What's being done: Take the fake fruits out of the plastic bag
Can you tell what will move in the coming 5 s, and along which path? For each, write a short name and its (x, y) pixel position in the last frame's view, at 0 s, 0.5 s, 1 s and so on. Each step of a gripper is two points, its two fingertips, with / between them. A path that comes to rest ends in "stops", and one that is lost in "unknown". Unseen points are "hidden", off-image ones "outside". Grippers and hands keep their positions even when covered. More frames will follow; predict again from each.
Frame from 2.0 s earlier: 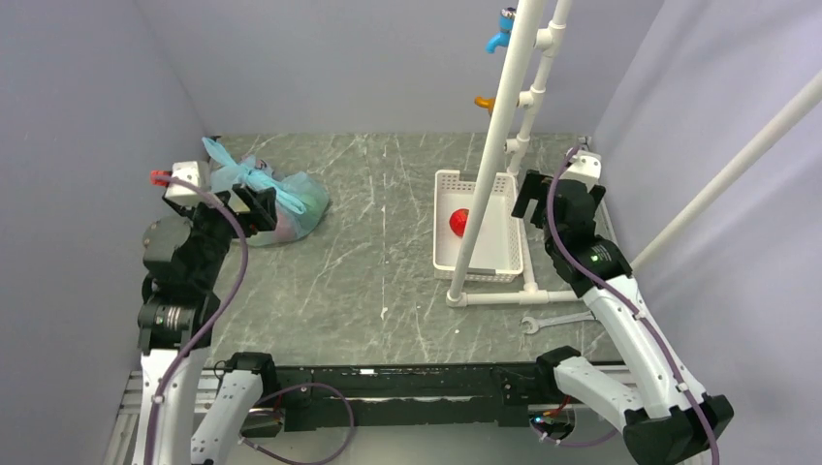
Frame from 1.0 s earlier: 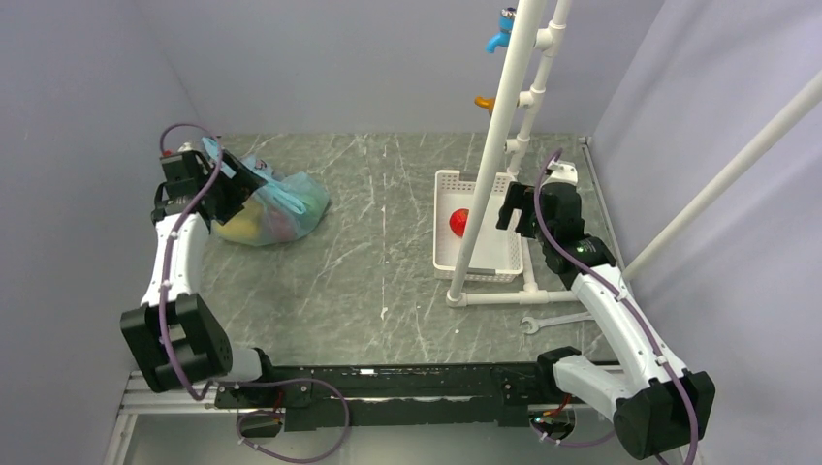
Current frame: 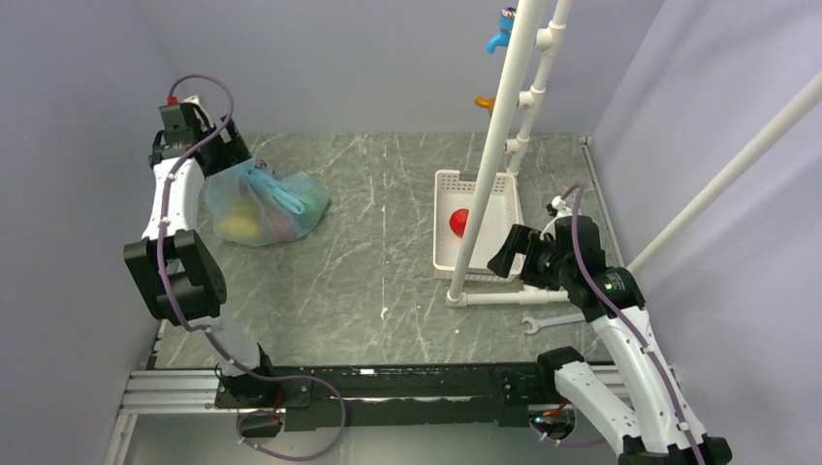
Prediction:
light blue plastic bag of fake fruits: (267, 207) (285, 208) (309, 209) (353, 216) (367, 223) (376, 230) stops
robot's left gripper: (215, 170)/(248, 155) (217, 190)/(236, 176) (267, 189)/(267, 189) (332, 187)/(332, 187) (362, 196)/(362, 196) (367, 199)/(367, 199) (366, 201)/(366, 201) (361, 200)/(361, 200) (337, 193)/(338, 193) (327, 177)/(353, 181) (347, 182)/(369, 189)
robot's right gripper: (490, 263)/(525, 273) (481, 245)/(515, 254) (470, 220)/(502, 229) (432, 203)/(458, 206) (393, 202)/(413, 200) (384, 203)/(403, 203) (379, 200)/(390, 202) (386, 199)/(388, 199) (404, 199)/(404, 199) stops

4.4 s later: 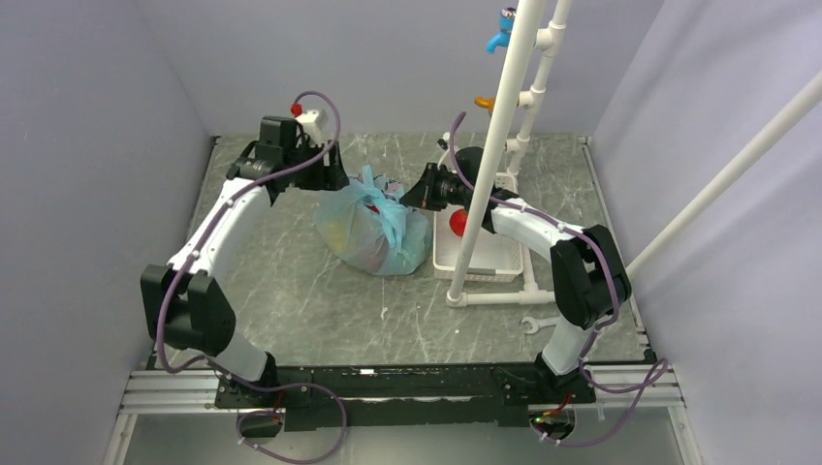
robot's left gripper: (324, 180)/(349, 181) (346, 181)/(368, 187) (361, 192)/(384, 201) (364, 197)/(372, 200) (353, 189)/(353, 189) (341, 184)/(341, 184) (365, 195)/(365, 195) (365, 196)/(365, 196) (364, 195)/(364, 195) (360, 193)/(360, 193) (341, 188)/(341, 188)
robot's right gripper: (401, 200)/(401, 200) (400, 201)/(401, 201) (400, 202)/(400, 202) (400, 203)/(400, 203) (403, 204)/(404, 204) (405, 200)/(417, 202) (393, 201)/(415, 192) (380, 213)/(396, 198) (387, 216)/(398, 205) (396, 200)/(398, 198) (419, 198)/(419, 198)

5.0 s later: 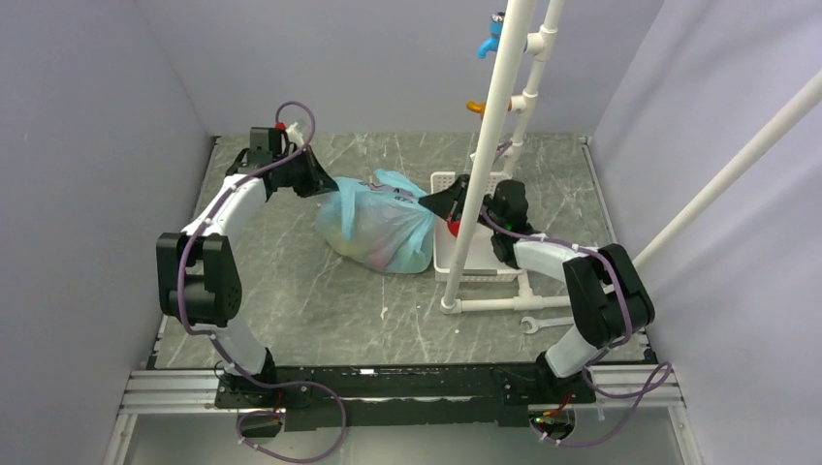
robot's left gripper: (339, 188)/(339, 188) (340, 185)/(340, 185) (344, 187)/(344, 187) (344, 188)/(344, 188) (342, 188)/(342, 188) (332, 195)/(341, 192) (317, 193)/(354, 200) (334, 225)/(359, 236) (347, 227)/(347, 227) (307, 190)/(307, 190) (291, 174)/(294, 173)
robot's right gripper: (420, 199)/(421, 199) (410, 193)/(418, 192) (397, 187)/(419, 181) (389, 184)/(403, 178) (424, 184)/(425, 183) (420, 220)/(421, 219) (415, 216)/(415, 215) (417, 220)/(418, 220) (418, 224)/(418, 224) (406, 232)/(406, 231) (403, 231)/(403, 231)

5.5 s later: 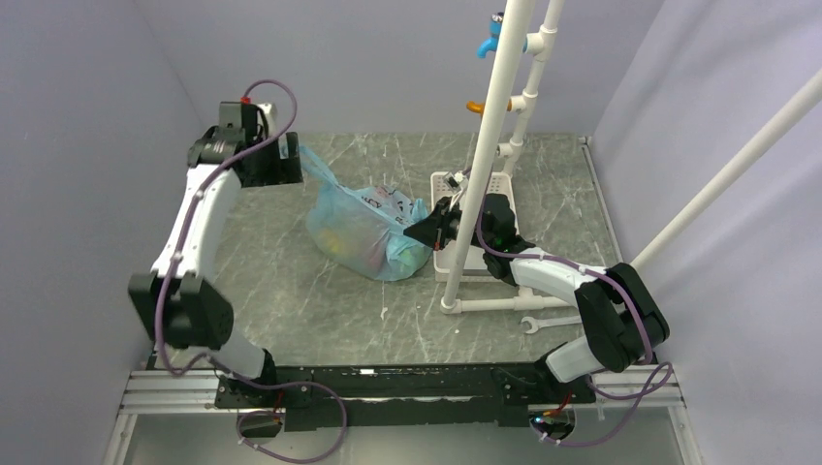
robot's left gripper: (265, 183)/(302, 179) (329, 244)/(352, 233) (339, 235)/(353, 210) (336, 217)/(350, 189) (333, 219)/(352, 191) (334, 223)/(350, 201) (339, 218)/(356, 194) (341, 216)/(356, 196) (345, 210)/(352, 202) (352, 205)/(352, 205) (357, 213)/(357, 213)
robot's right gripper: (404, 231)/(404, 230) (404, 230)/(404, 229) (405, 228)/(406, 228) (405, 230)/(406, 230) (405, 230)/(406, 230) (405, 231)/(406, 231) (406, 232)/(406, 232) (406, 233)/(406, 232) (405, 238)/(412, 233) (414, 210)/(435, 199) (398, 185)/(418, 169)

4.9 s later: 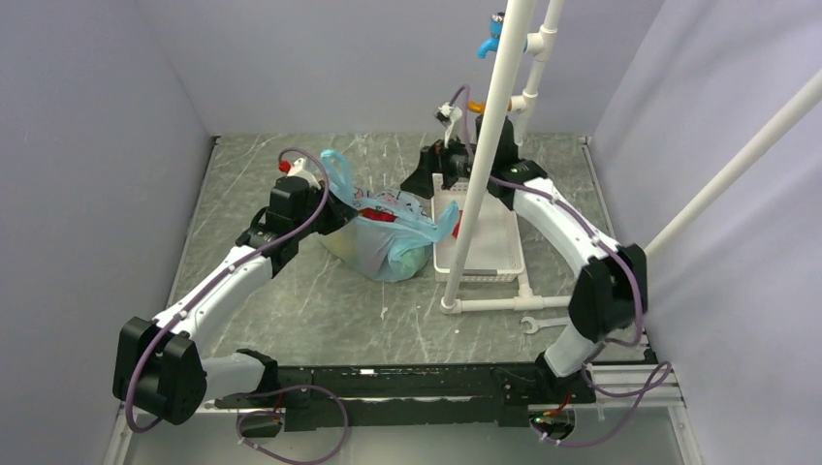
light blue plastic bag of fake fruits: (380, 232) (381, 234) (381, 232) (376, 231) (371, 231) (368, 230) (367, 231) (367, 231) (363, 232) (356, 234) (346, 235)
robot's left gripper: (357, 212)/(357, 212) (357, 220)/(357, 220) (354, 224)/(354, 224) (327, 259)/(327, 259) (318, 254)/(340, 245) (322, 207)/(357, 210) (309, 185)/(350, 194) (306, 205)/(326, 206) (318, 211)/(318, 211) (297, 209)/(297, 209) (279, 174)/(279, 174)
robot's right gripper: (401, 186)/(421, 169) (358, 221)/(372, 202) (371, 211)/(378, 203) (362, 175)/(363, 175) (357, 189)/(374, 181) (383, 173)/(408, 172) (394, 198)/(423, 204) (401, 222)/(430, 226) (408, 239)/(412, 239) (390, 238)/(390, 237) (379, 194)/(380, 194)

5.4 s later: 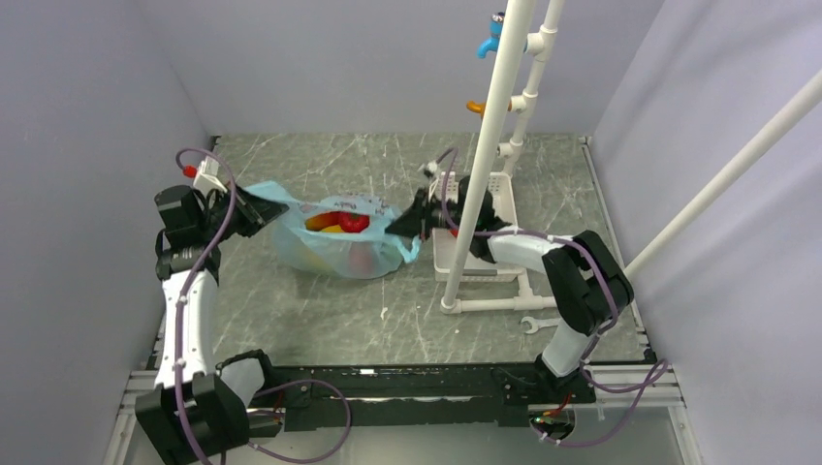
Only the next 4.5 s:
light blue plastic bag of fake fruits: (339, 236) (344, 241) (342, 242) (342, 243) (342, 243) (342, 237) (342, 227) (341, 220) stops
robot's left gripper: (285, 205)/(285, 205) (270, 236)/(299, 227) (272, 182)/(313, 189) (326, 191)/(359, 208) (324, 203)/(354, 224) (337, 207)/(337, 207) (330, 150)/(330, 150) (340, 180)/(340, 180) (326, 175)/(347, 181) (286, 168)/(329, 176)
robot's right gripper: (385, 230)/(386, 229) (390, 250)/(402, 242) (404, 229)/(423, 224) (405, 194)/(418, 189) (381, 212)/(387, 208) (372, 227)/(374, 224) (358, 197)/(362, 195) (372, 194)/(381, 190) (422, 198)/(441, 197) (473, 239)/(498, 241)

